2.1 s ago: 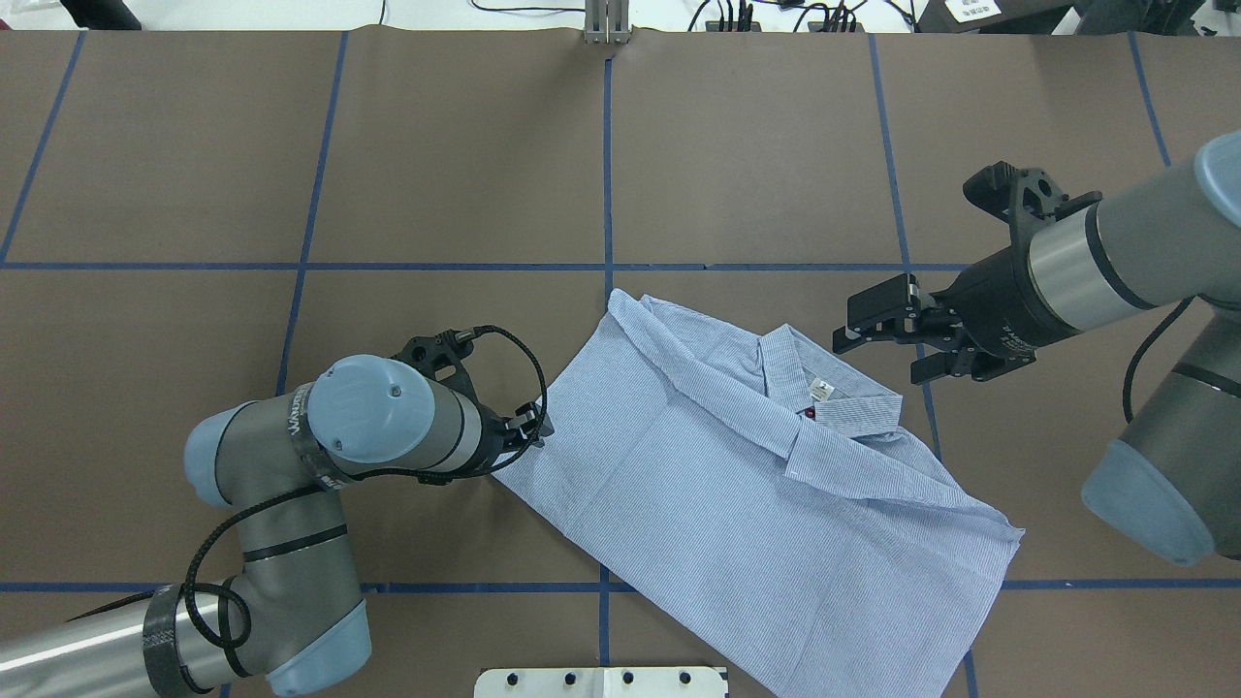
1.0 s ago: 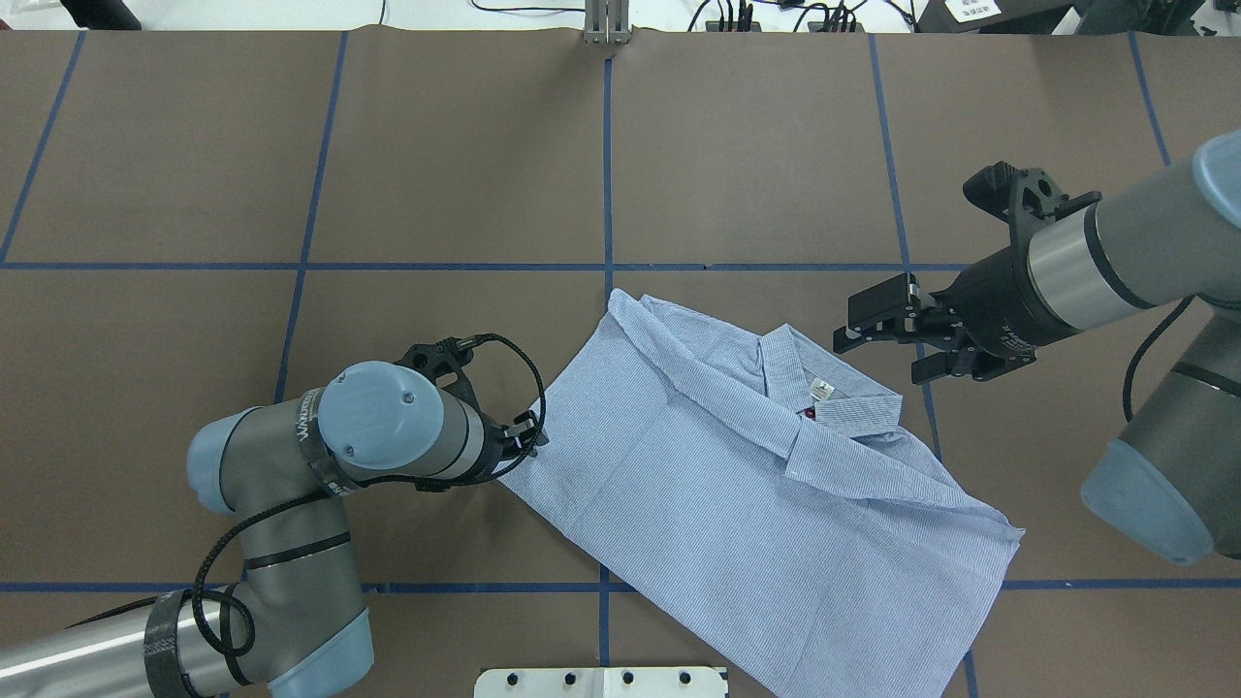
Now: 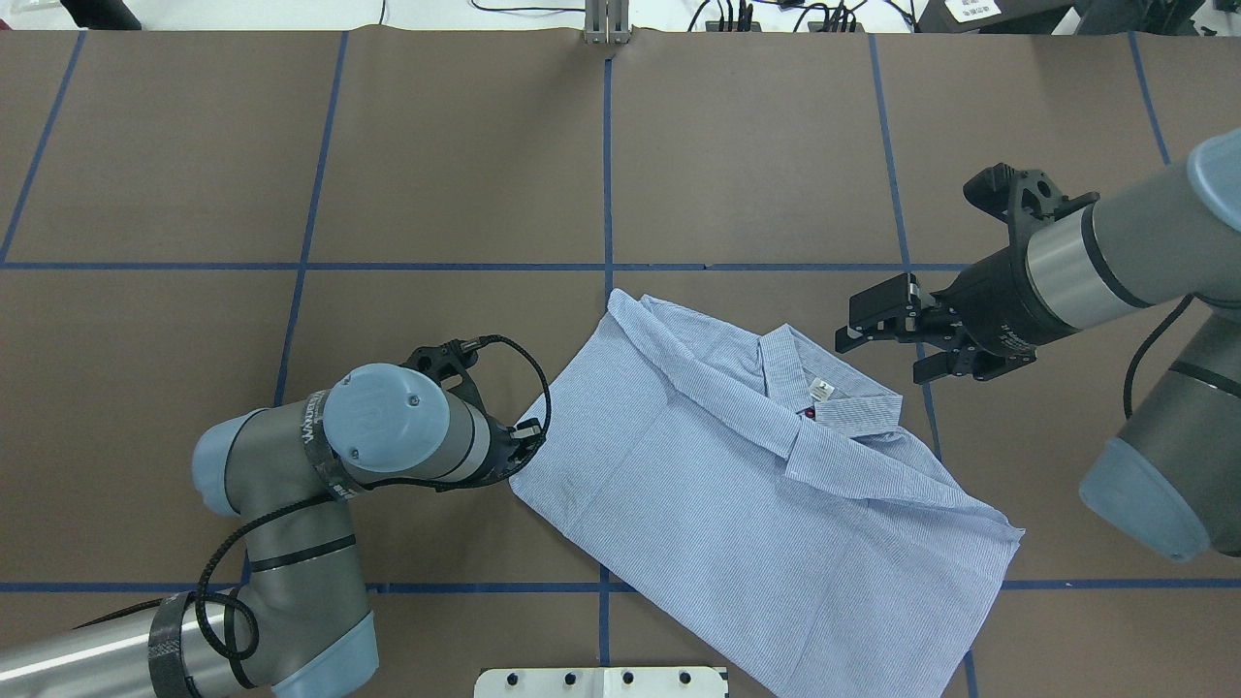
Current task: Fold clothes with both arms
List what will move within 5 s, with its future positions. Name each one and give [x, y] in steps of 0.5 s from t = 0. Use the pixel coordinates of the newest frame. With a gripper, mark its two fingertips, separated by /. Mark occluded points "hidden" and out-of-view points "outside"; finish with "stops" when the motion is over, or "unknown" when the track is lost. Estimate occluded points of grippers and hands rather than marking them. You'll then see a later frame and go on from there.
light blue striped shirt: [764, 494] [764, 493] [762, 481] [722, 446] [682, 411] [657, 373] [640, 329] stops
robot's left gripper: [506, 466]/[518, 460] [515, 459]/[516, 458] [510, 403]/[510, 402] [496, 311]/[496, 311] [505, 235]/[505, 235] [522, 175]/[523, 175] [531, 116]/[532, 115] [529, 102]/[539, 98] [508, 110]/[561, 86] [450, 157]/[512, 135] [394, 197]/[457, 178]
robot's right gripper: [838, 345]/[910, 373] [839, 343]/[911, 371] [840, 335]/[912, 363] [840, 323]/[911, 351] [837, 313]/[908, 342] [831, 309]/[902, 337] [829, 307]/[900, 336] [828, 306]/[899, 333] [817, 299]/[889, 318] [748, 283]/[820, 291] [706, 285]/[777, 279]

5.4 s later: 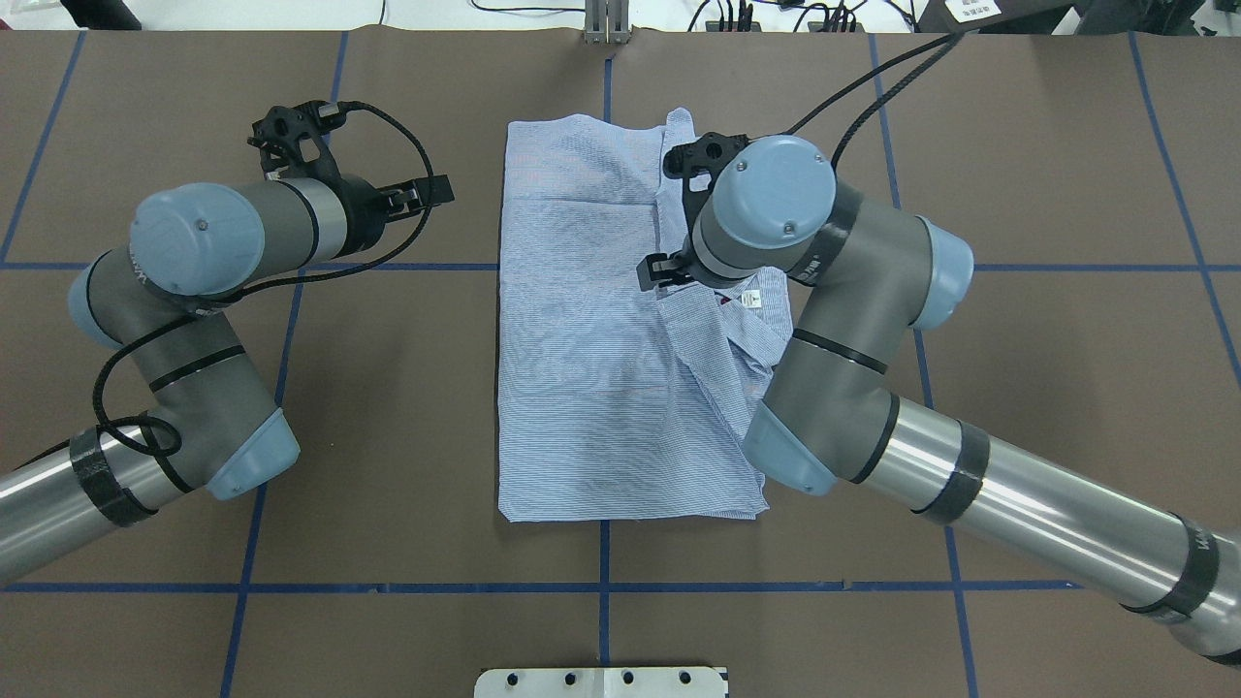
robot's left gripper: [385, 211]/[448, 192] [392, 218]/[454, 199] [404, 231]/[465, 211] [415, 244]/[475, 221] [420, 249]/[480, 227] [422, 253]/[482, 230] [428, 255]/[488, 231] [435, 250]/[495, 225] [436, 245]/[497, 222] [442, 240]/[504, 216] [444, 238]/[505, 215]
robot's right gripper: [665, 283]/[735, 269] [651, 305]/[717, 286] [655, 319]/[720, 298] [668, 323]/[731, 299] [690, 317]/[753, 292] [726, 315]/[791, 288] [765, 311]/[830, 285] [787, 303]/[852, 273] [753, 292]/[817, 262] [716, 277]/[776, 249] [709, 253]/[767, 225]

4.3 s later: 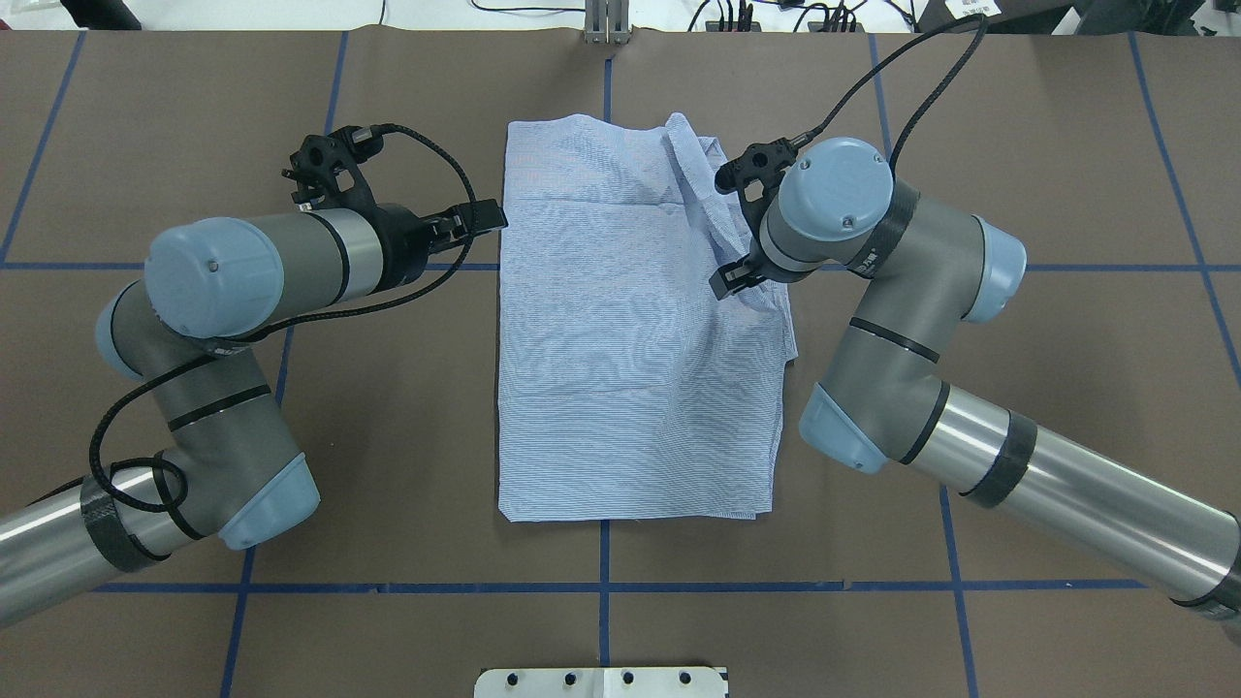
robot's left gripper: [440, 241]/[501, 218] [443, 239]/[505, 215] [445, 238]/[507, 215] [448, 237]/[510, 213] [452, 243]/[514, 218] [476, 332]/[537, 303] [483, 430]/[543, 401] [478, 479]/[535, 453] [496, 515]/[546, 494] [505, 519]/[542, 504] [499, 518]/[536, 503]
robot's right gripper: [733, 286]/[795, 257] [703, 266]/[762, 238] [729, 237]/[787, 208] [785, 219]/[842, 189] [786, 210]/[844, 181] [793, 232]/[856, 210] [813, 268]/[884, 256] [797, 293]/[870, 287] stops

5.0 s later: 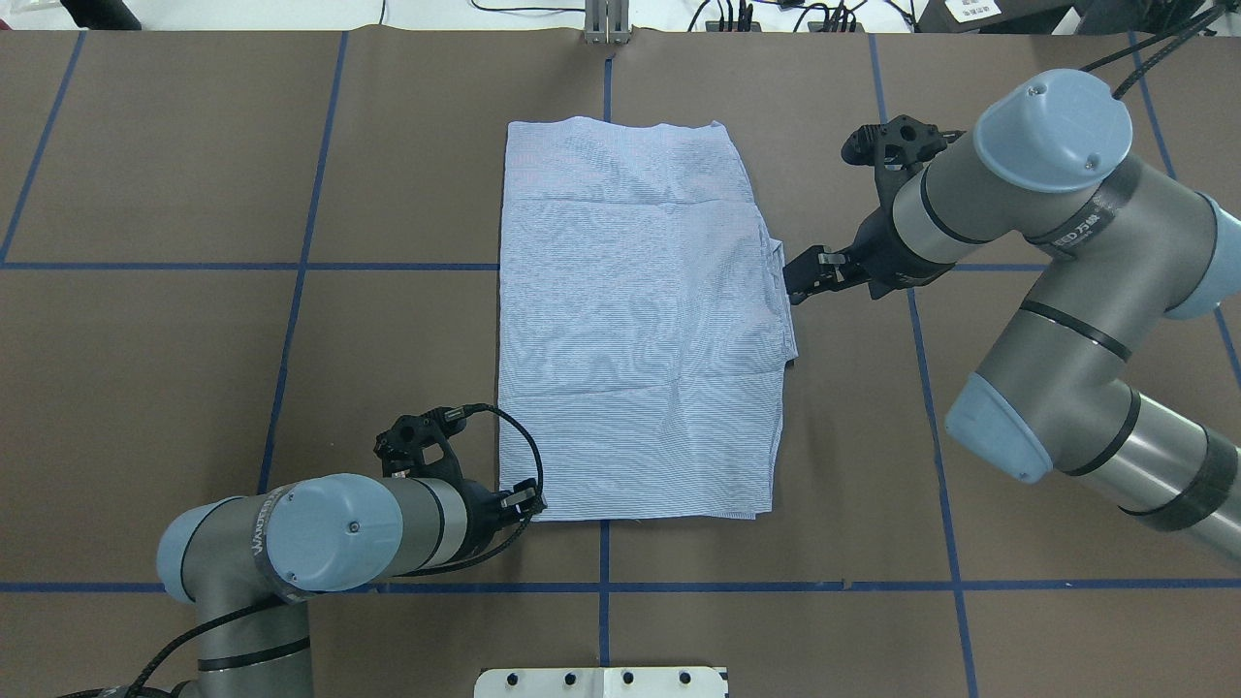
robot's left gripper: [499, 518]/[536, 503] [498, 514]/[534, 499] [500, 510]/[531, 497] [506, 506]/[526, 497] [515, 499]/[516, 499] stops
robot's right gripper: [795, 297]/[868, 292] [795, 298]/[868, 293] [795, 299]/[869, 294] [795, 300]/[868, 295] [790, 310]/[864, 308] [751, 346]/[826, 364] [703, 410]/[775, 442] [691, 465]/[761, 499] [698, 469]/[767, 502] [697, 475]/[765, 507] [701, 481]/[769, 513]

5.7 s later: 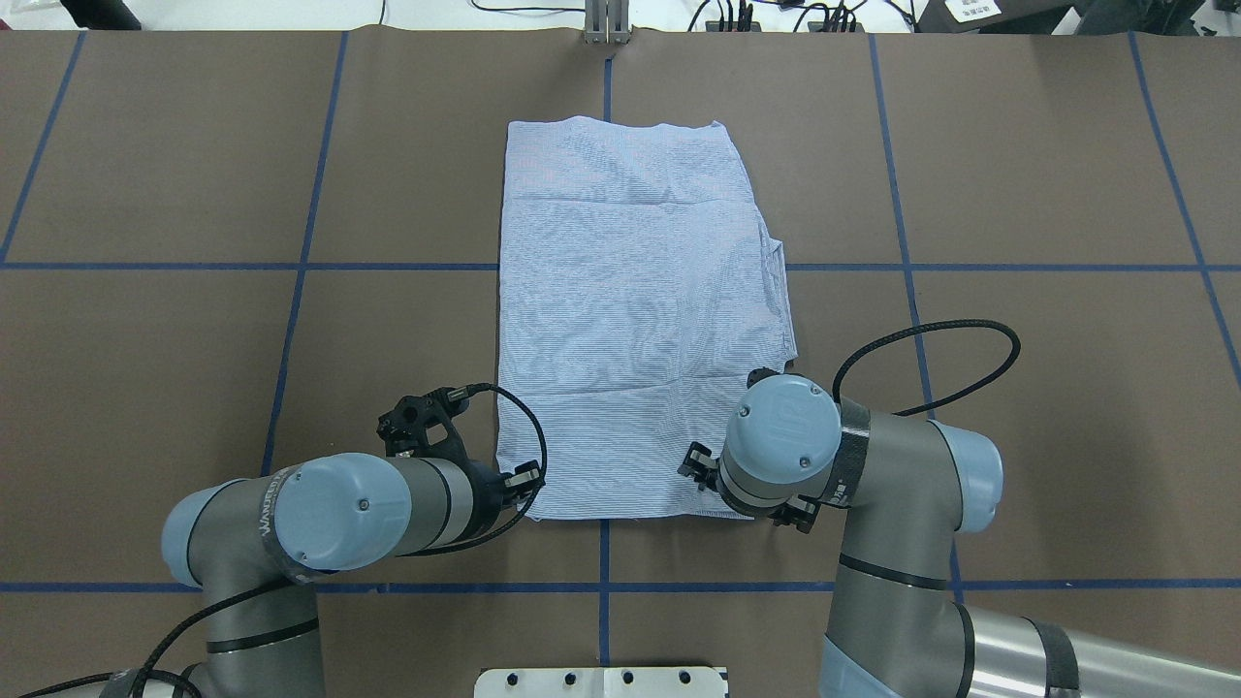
light blue striped shirt: [640, 322] [640, 322] [640, 322] [640, 322] [641, 323] [642, 324] [638, 344] [635, 374] [638, 446] [624, 523] [616, 571]
robot's left gripper: [520, 492]/[521, 491] [520, 492]/[521, 492] [520, 490]/[520, 490] [518, 488]/[519, 487] [517, 487]/[518, 486] [520, 485]/[521, 485] [524, 497]/[525, 496] [522, 531]/[523, 530] [511, 608]/[512, 608] outside outside
robot's right gripper: [707, 483]/[776, 515] [709, 484]/[777, 516] [713, 488]/[772, 516] [717, 493]/[760, 513] [731, 497]/[737, 499] [728, 490]/[730, 491] [729, 497]/[731, 499] [731, 543]/[733, 544] [731, 616]/[733, 617] [752, 688]/[755, 690] outside

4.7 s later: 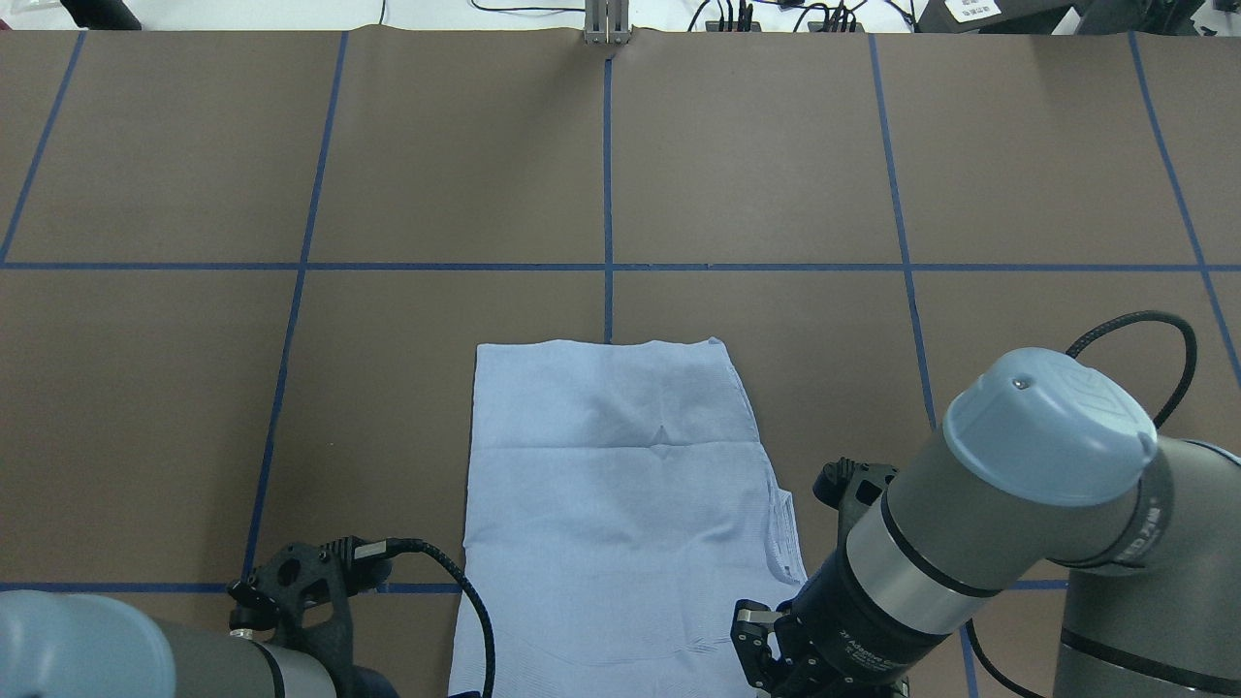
light blue striped shirt: [619, 554] [613, 574] [605, 545] [610, 524] [611, 519] [610, 515] [608, 507] [607, 499] [607, 492] stops
robot's left gripper: outside outside [463, 656]/[465, 655] [483, 606]/[484, 606] [467, 513]/[468, 512] [493, 454]/[494, 453] [482, 416]/[483, 415] [482, 396]/[483, 396] [481, 386]/[482, 386] [460, 367]/[480, 355] [426, 362]/[492, 321]
robot's right gripper: outside outside [742, 611]/[745, 613] [713, 511]/[716, 513] [706, 479]/[708, 481] [689, 453]/[691, 455] [683, 421]/[685, 422] [683, 402]/[685, 403] [677, 396]/[680, 398] [677, 363]/[716, 392] [677, 324]/[739, 369]

